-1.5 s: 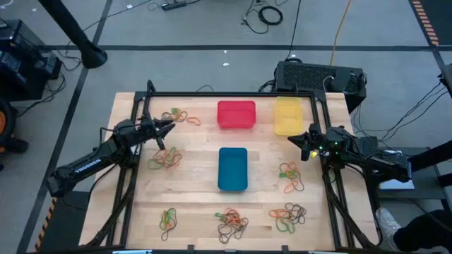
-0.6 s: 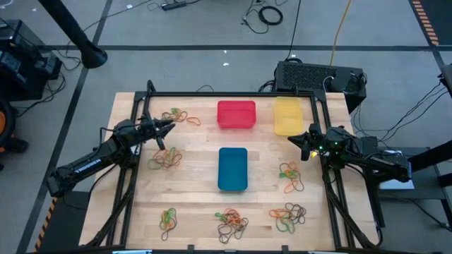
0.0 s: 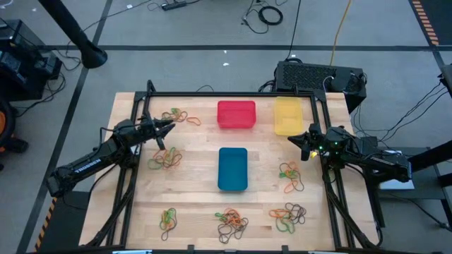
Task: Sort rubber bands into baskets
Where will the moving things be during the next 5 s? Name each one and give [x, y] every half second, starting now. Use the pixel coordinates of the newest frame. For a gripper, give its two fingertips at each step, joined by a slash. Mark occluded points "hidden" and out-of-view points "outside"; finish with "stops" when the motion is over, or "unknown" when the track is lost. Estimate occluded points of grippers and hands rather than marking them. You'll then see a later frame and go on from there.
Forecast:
robot's left gripper: [174, 122]/[176, 125] [174, 122]/[176, 125] [174, 122]/[176, 125] [174, 122]/[176, 125] [174, 121]/[176, 125] [175, 123]/[175, 123] [172, 119]/[172, 118] [186, 132]/[186, 133] [196, 153]/[196, 156] stops
robot's right gripper: [287, 138]/[287, 138] [287, 138]/[287, 138] [287, 138]/[287, 138] [287, 137]/[287, 137] [288, 131]/[288, 131] [281, 130]/[281, 130] [260, 162]/[260, 162] [240, 190]/[238, 186] [229, 220]/[228, 215] [235, 223]/[236, 219] [237, 219]/[238, 214]

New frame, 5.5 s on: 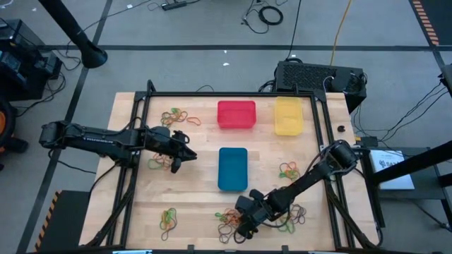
orange rubber band: [234, 218] [234, 218] [232, 213] [231, 181] [231, 169] [227, 174] stops
orange rubber band: [291, 169] [291, 169] [291, 169] hidden [291, 169] [291, 169] hidden hidden hidden hidden [261, 155]
robot's left gripper: [197, 155]/[197, 158] [197, 155]/[197, 158] [197, 155]/[197, 158] [197, 154]/[197, 158] [197, 150]/[198, 153] [197, 143]/[198, 146] [197, 138]/[198, 140] [197, 138]/[198, 139] [196, 136]/[198, 138] [197, 141]/[198, 142] [199, 161]/[200, 164]
robot's right gripper: [239, 219]/[241, 215] [241, 221]/[242, 220] [235, 214]/[235, 214] [233, 172]/[233, 172] [235, 165]/[236, 163] [248, 163]/[249, 158] [284, 163]/[288, 161] [294, 166]/[298, 164] [292, 165]/[296, 163] [289, 163]/[289, 163] [259, 150]/[259, 150]

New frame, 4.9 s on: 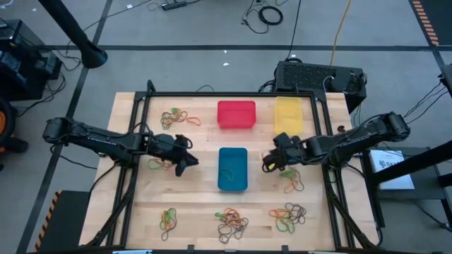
orange rubber band: [267, 155] [239, 153] [222, 174] [225, 171] stops
orange rubber band: [279, 213] [279, 213] [279, 213] [279, 213] [279, 213] hidden hidden hidden [273, 214] hidden [229, 167]
robot's left gripper: [198, 161]/[199, 164] [201, 163]/[202, 166] [201, 165]/[202, 167] [193, 164]/[194, 166] [192, 159]/[193, 162] [195, 151]/[196, 154] [195, 150]/[196, 154] [195, 151]/[196, 154] [195, 151]/[196, 154] [196, 150]/[197, 153] [191, 151]/[192, 154]
robot's right gripper: [268, 152]/[268, 152] [236, 152]/[236, 152] [223, 167]/[224, 166] [230, 165]/[231, 161] [240, 192]/[241, 188] [262, 218]/[263, 214] [271, 213]/[271, 209] [272, 212]/[272, 209] [268, 212]/[268, 212] [260, 211]/[260, 211] [237, 169]/[237, 169]

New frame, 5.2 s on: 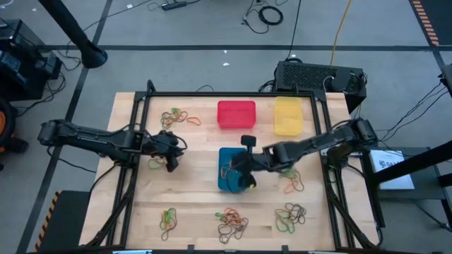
robot's left gripper: [182, 151]/[183, 154] [172, 144]/[174, 146] [172, 144]/[174, 146] [171, 147]/[173, 149] [166, 153]/[168, 155] stops
robot's right gripper: [233, 160]/[233, 160] [228, 159]/[228, 154] [219, 158]/[220, 152] [198, 123]/[200, 117] [193, 127]/[196, 122] [196, 129]/[198, 124] [196, 129]/[196, 129] [191, 125]/[191, 125] [224, 160]/[224, 160] [229, 168]/[230, 168] [229, 169]/[232, 166]

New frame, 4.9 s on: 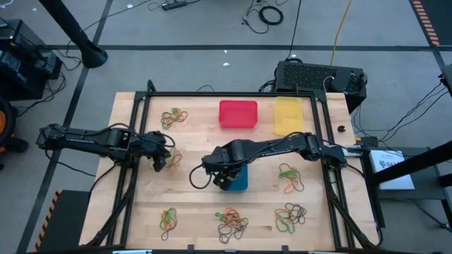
robot's left gripper: [170, 153]/[171, 156] [170, 154]/[171, 156] [162, 138]/[164, 140] [152, 125]/[154, 128] [154, 127]/[156, 129] [154, 127]/[156, 129] [152, 128]/[154, 131] [156, 128]/[158, 130] [172, 135]/[173, 137] [172, 141]/[174, 143] [172, 142]/[174, 144]
robot's right gripper: [231, 169]/[232, 167] [201, 172]/[203, 167] [175, 159]/[177, 155] [177, 150]/[179, 147] [176, 152]/[177, 149] [179, 150]/[179, 150] [176, 144]/[176, 144] [216, 158]/[216, 158] [232, 161]/[232, 161] [238, 159]/[239, 156] [241, 168]/[243, 159]

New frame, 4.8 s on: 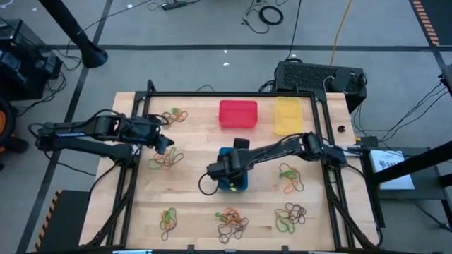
robot's left gripper: [172, 141]/[174, 142] [167, 146]/[168, 149] [162, 157]/[163, 160] [161, 163]/[161, 166] [164, 163]/[164, 166] stops
robot's right gripper: [240, 163]/[241, 156] [219, 182]/[224, 174] [176, 218]/[176, 208] [174, 228]/[172, 219] [167, 233]/[164, 224] [170, 231]/[167, 223] [171, 231]/[168, 223] [171, 228]/[168, 220] [169, 224]/[169, 224] [163, 222]/[163, 222] [177, 210]/[177, 210]

